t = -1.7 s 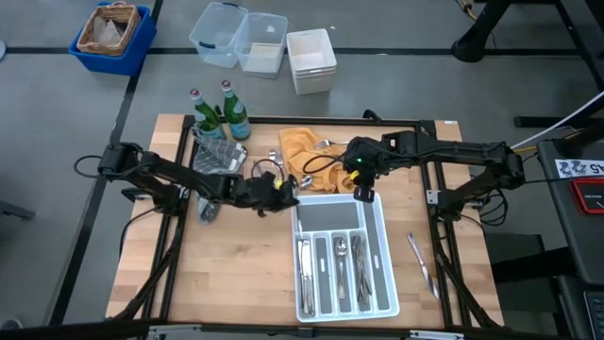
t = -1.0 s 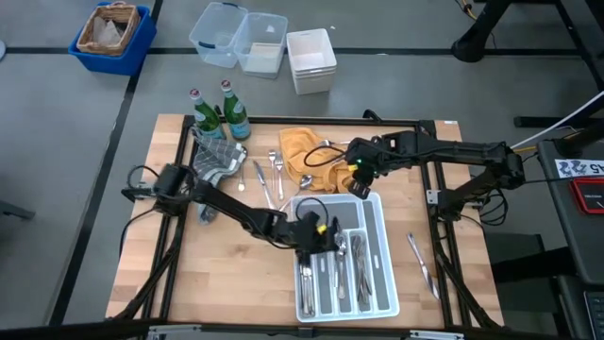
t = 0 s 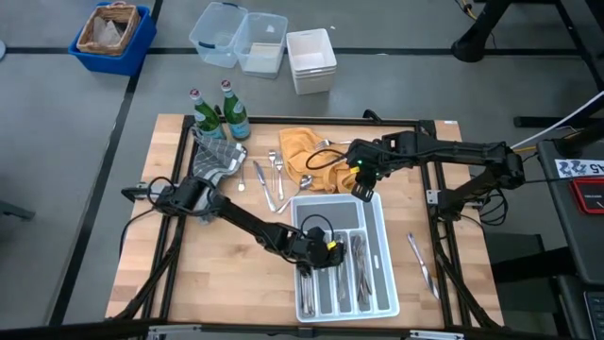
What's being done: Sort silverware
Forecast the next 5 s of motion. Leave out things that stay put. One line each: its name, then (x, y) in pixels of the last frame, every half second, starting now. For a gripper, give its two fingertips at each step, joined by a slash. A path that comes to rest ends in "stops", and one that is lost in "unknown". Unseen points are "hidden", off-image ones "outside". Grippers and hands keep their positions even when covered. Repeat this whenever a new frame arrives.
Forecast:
robot's left gripper: (337, 265)/(340, 265) (344, 260)/(348, 260) (327, 254)/(330, 257) (295, 236)/(297, 240) (296, 235)/(298, 240) (297, 233)/(300, 237) stops
robot's right gripper: (358, 179)/(361, 173) (367, 192)/(370, 185) (390, 213)/(395, 207) (410, 245)/(416, 240) (417, 259)/(423, 254) (414, 259)/(420, 256) (413, 262)/(419, 258) (416, 257)/(422, 253) (416, 259)/(422, 255) (416, 257)/(417, 256) (413, 256)/(415, 255)

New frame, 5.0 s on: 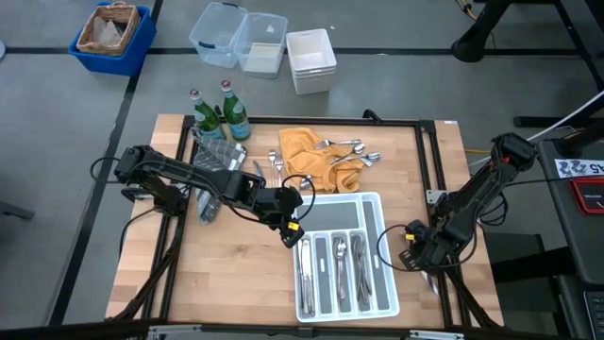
silver table knife: (422, 264) (411, 257) (399, 249) (390, 248) (382, 235) (375, 219) (370, 199) (368, 184) (368, 179) stops
robot's left gripper: (298, 229)/(301, 232) (298, 229)/(301, 232) (295, 225)/(298, 228) (303, 218)/(306, 221) (333, 223)/(336, 227) (342, 225)/(344, 229) (342, 226)/(344, 231) (342, 217)/(344, 223) (342, 212)/(344, 217) (343, 206)/(345, 211) (343, 205)/(345, 209)
robot's right gripper: (413, 256)/(415, 255) (406, 252)/(408, 251) (394, 243)/(396, 242) (387, 243)/(387, 242) (382, 232)/(382, 231) (377, 211)/(378, 210) (372, 192)/(373, 192) (370, 179)/(371, 179) (371, 176)/(371, 176) stops

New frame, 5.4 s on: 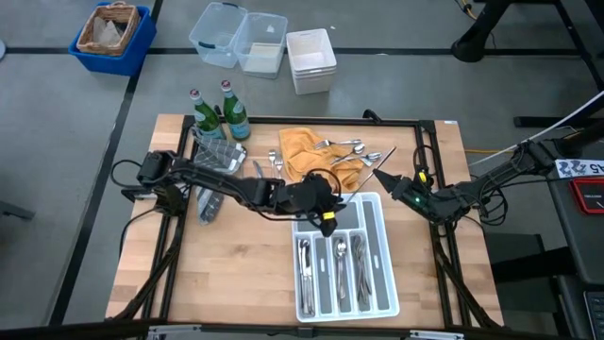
silver table knife: (370, 175) (370, 175) (370, 175) (368, 176) (366, 177) (308, 197) (287, 197) (264, 192) stops
robot's left gripper: (343, 200)/(346, 205) (349, 199)/(351, 204) (348, 196)/(350, 200) (349, 196)/(349, 197) (340, 195)/(340, 195) (327, 192)/(327, 192) (320, 198)/(320, 199) (270, 201)/(270, 201) (252, 188)/(252, 188) (252, 189)/(253, 194) (259, 186)/(259, 192)
robot's right gripper: (375, 170)/(375, 171) (375, 170)/(375, 171) (374, 171)/(374, 171) (374, 171)/(374, 171) (370, 177)/(370, 177) (361, 215)/(361, 214) (363, 227)/(363, 226) (363, 228)/(363, 227) (363, 228)/(363, 226) (362, 225)/(362, 223) (362, 223)/(362, 221)

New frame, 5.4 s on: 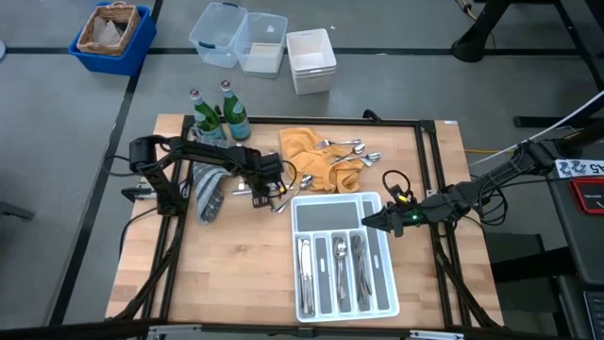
silver table knife: (261, 191) (261, 191) (261, 191) (261, 191) (261, 194) (261, 197) (275, 218) (298, 251) (302, 266) (305, 274) (306, 274)
robot's left gripper: (264, 185)/(265, 191) (262, 187)/(263, 193) (261, 185)/(262, 192) (260, 186)/(261, 192) (258, 190)/(259, 192) (259, 194)/(260, 195) (272, 217)/(273, 218) (300, 252)/(301, 252) (302, 281)/(304, 280) (305, 273)/(307, 272) (305, 273)/(307, 272)
robot's right gripper: (362, 223)/(362, 221) (362, 223)/(362, 221) (362, 223)/(363, 222) (362, 223)/(363, 222) (367, 220)/(366, 218) (381, 193)/(380, 191) (387, 184)/(388, 181) stops

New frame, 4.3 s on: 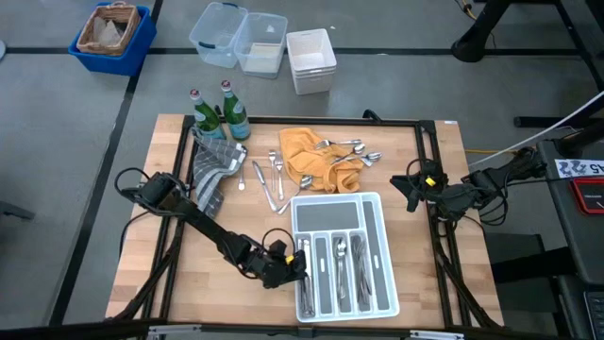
robot's left gripper: (305, 275)/(307, 274) (305, 273)/(307, 272) (305, 273)/(307, 272) (306, 274)/(312, 272) (317, 263)/(321, 261) (279, 206)/(285, 203) (272, 167)/(278, 167) (275, 175)/(281, 175) stops
robot's right gripper: (390, 181)/(392, 178) (389, 183)/(392, 180) (389, 183)/(392, 180) (389, 183)/(392, 180) (389, 182)/(391, 179) (388, 178)/(390, 175) (381, 174)/(383, 171) (373, 168)/(376, 166) (373, 165)/(376, 163) (373, 166)/(376, 164) (366, 158)/(368, 154)

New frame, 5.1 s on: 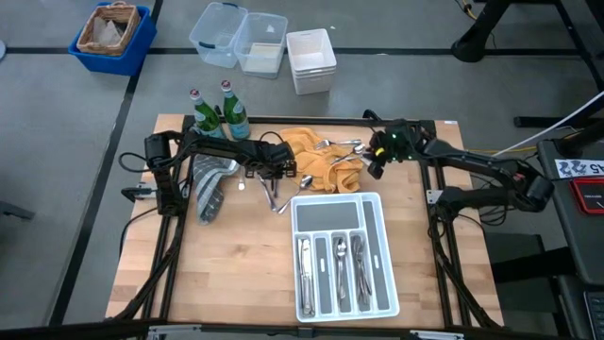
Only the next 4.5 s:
silver fork: (277, 176) (278, 176) (288, 184) (313, 219) (345, 262) (359, 272) (362, 274) stops
robot's left gripper: (278, 175)/(279, 175) (280, 176)/(280, 176) (287, 181)/(287, 181) (315, 218)/(315, 218) (348, 266)/(348, 266) (359, 270)/(360, 269) (356, 268)/(360, 267) (366, 266)/(370, 265) (343, 249)/(348, 251) (316, 232)/(322, 234)

